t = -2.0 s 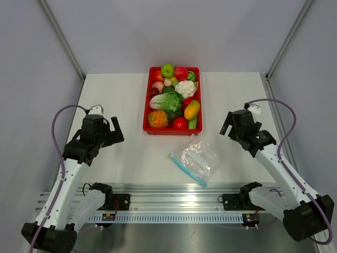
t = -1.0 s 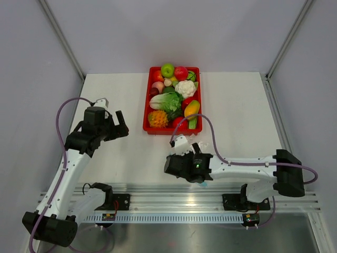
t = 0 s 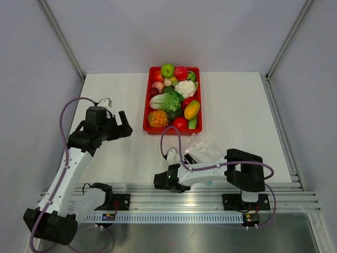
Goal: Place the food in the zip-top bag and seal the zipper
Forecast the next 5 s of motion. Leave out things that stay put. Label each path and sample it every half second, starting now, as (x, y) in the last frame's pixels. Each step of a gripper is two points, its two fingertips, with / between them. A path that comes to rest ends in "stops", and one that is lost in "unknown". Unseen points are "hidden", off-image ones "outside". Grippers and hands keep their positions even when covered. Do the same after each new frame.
clear zip-top bag with blue zipper: (199, 159) (201, 159) (191, 148) (183, 146) (181, 144) (187, 141) (191, 139) (209, 140) (215, 139) (216, 137) (220, 139)
robot's left gripper: (114, 133)/(132, 130) (115, 134)/(132, 130) (146, 143)/(160, 141) (163, 147)/(176, 146) (173, 143)/(173, 143) (180, 141)/(180, 141) (179, 140)/(179, 140) (196, 130)/(197, 131) (186, 121)/(200, 126) (185, 111)/(198, 115) (184, 115)/(197, 120)
robot's right gripper: (191, 171)/(200, 164) (195, 166)/(195, 166) (187, 149)/(187, 149) (178, 148)/(178, 148) (194, 140)/(194, 140) (197, 139)/(201, 139) (204, 141)/(204, 141) (225, 135)/(225, 135) (237, 138)/(237, 138) (229, 133)/(229, 133) (225, 130)/(225, 130)

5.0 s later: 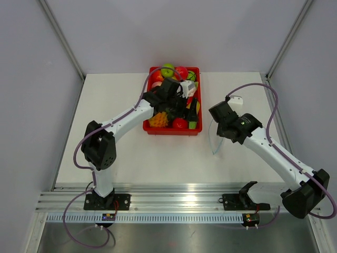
clear zip-top bag with blue zipper: (220, 139) (220, 139) (220, 139) (219, 139) (218, 138) (210, 137) (204, 135) (204, 132) (207, 134) (204, 133) (201, 132)
yellow-green mango: (192, 110) (192, 111) (192, 111) (188, 107) (184, 104) (197, 116) (201, 114) (200, 119) (197, 124) (196, 132) (197, 135)
robot's left gripper: (184, 115)/(197, 120) (179, 106)/(194, 112) (187, 102)/(201, 109) (187, 107)/(197, 112) (181, 99)/(192, 104) (195, 111)/(204, 114) (199, 112)/(206, 114) (199, 117)/(206, 118) (194, 122)/(203, 124) (195, 130)/(204, 133) (196, 131)/(205, 134)
robot's right gripper: (225, 130)/(225, 130) (226, 130)/(226, 130) (225, 131)/(225, 131) (225, 131)/(225, 131) (222, 131)/(222, 131) (215, 131)/(215, 131) (208, 130)/(208, 130) (207, 127)/(207, 127) (206, 126)/(206, 126) (202, 126)/(202, 126) (203, 127)/(203, 127)

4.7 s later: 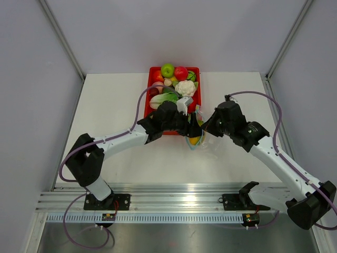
clear zip-top bag with blue zipper: (202, 132) (200, 133) (199, 133) (202, 135) (211, 140) (212, 140) (213, 140) (213, 140) (211, 141) (207, 140) (201, 133)
yellow-green mango: (196, 132) (198, 138) (201, 144) (200, 147) (209, 151) (211, 151) (211, 151) (211, 151) (210, 152) (208, 151) (204, 146)
red tomato: hidden hidden hidden hidden (180, 123) (180, 123) (180, 123) (180, 123) (180, 119) (182, 115) (186, 115)
robot's left gripper: (196, 130)/(204, 133) (194, 130)/(206, 135) (195, 130)/(203, 135) (188, 127)/(197, 136) (178, 112)/(193, 117) (174, 114)/(189, 117) (173, 123)/(188, 124) (172, 124)/(187, 124) (171, 121)/(185, 121) (174, 113)/(188, 114) (180, 110)/(194, 112)
robot's right gripper: (202, 126)/(202, 126) (202, 127)/(202, 127) (203, 127)/(203, 127) (205, 130)/(205, 130) (220, 134)/(220, 134) (221, 135)/(221, 135) (220, 135)/(220, 135) (220, 135)/(220, 135) (218, 134)/(218, 134) (208, 131)/(208, 131) (205, 127)/(205, 127)

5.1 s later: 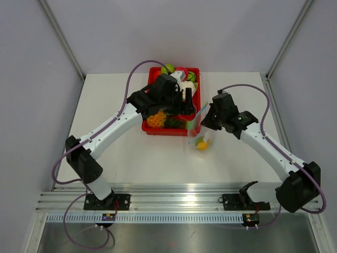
clear zip-top bag with blue zipper: (199, 130) (199, 128) (198, 127) (194, 129) (193, 131) (194, 132) (194, 131) (200, 130) (204, 129) (207, 133) (206, 135)
red tomato: (187, 113) (188, 124) (188, 126) (186, 126) (187, 127) (190, 129) (191, 128) (202, 128) (209, 127) (213, 132) (210, 134)
robot's left gripper: (180, 109)/(194, 111) (182, 122)/(194, 121) (183, 125)/(195, 124) (181, 123)/(194, 121) (179, 123)/(195, 122) (175, 117)/(186, 118) (178, 132)/(181, 132) (189, 130)/(189, 130) (188, 129)/(188, 129) (194, 130)/(194, 130) (198, 131)/(198, 131)
robot's right gripper: (202, 123)/(202, 123) (197, 120)/(197, 120) (197, 119)/(197, 119) (194, 120)/(194, 120) (195, 121)/(195, 121) (195, 124)/(195, 124) (196, 123)/(196, 123) (208, 126)/(208, 126) (218, 128)/(218, 128) (218, 142)/(218, 142) (221, 135)/(221, 135)

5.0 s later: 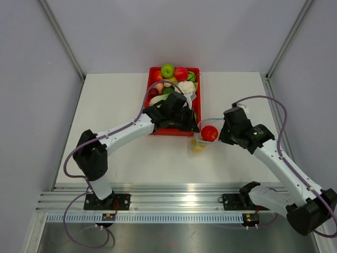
yellow-green mango: (198, 145) (206, 147) (216, 151) (214, 150) (213, 149) stops
red tomato: (210, 133) (217, 133) (215, 133) stops
robot's left gripper: (199, 131)/(199, 131) (197, 131)/(198, 131) (184, 121)/(196, 124) (164, 90)/(179, 90) (156, 77)/(171, 78) (164, 74)/(177, 74) (166, 76)/(179, 76) (162, 78)/(173, 78) (163, 81)/(170, 81) (166, 80)/(167, 80) (162, 76)/(162, 76)
robot's right gripper: (221, 137)/(221, 137) (220, 128)/(220, 128) (218, 127)/(218, 127) (216, 127)/(216, 127) (215, 128)/(215, 128) (213, 129)/(213, 129) stops

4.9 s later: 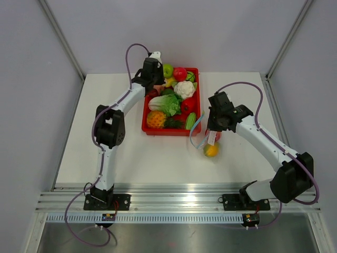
garlic bulb: (164, 83) (172, 95) (192, 124) (201, 139) (202, 143) stops
robot's left gripper: (162, 78)/(163, 78) (165, 84)/(166, 84) (193, 122)/(194, 123) (201, 134)/(204, 135) (195, 126)/(205, 130) (161, 99)/(177, 102) (146, 90)/(158, 92) (150, 90)/(159, 93) (149, 91)/(157, 93) (151, 92)/(157, 94) (153, 92)/(158, 93)

